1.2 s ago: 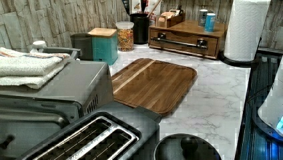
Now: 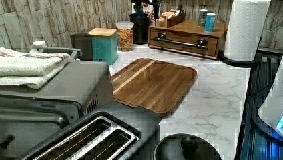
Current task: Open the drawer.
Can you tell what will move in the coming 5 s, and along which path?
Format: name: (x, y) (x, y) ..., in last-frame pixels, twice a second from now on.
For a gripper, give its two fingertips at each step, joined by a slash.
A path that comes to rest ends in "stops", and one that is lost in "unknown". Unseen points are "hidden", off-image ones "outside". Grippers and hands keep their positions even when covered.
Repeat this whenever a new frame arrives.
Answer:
black robot gripper: (140, 18)/(156, 19) (152, 23)/(166, 22) (164, 28)/(175, 25) (169, 30)/(179, 26) (169, 30)/(178, 26) (165, 29)/(174, 24) (166, 37)/(174, 31) (167, 45)/(174, 38) (167, 48)/(174, 40) (167, 50)/(175, 42) (169, 54)/(176, 46)

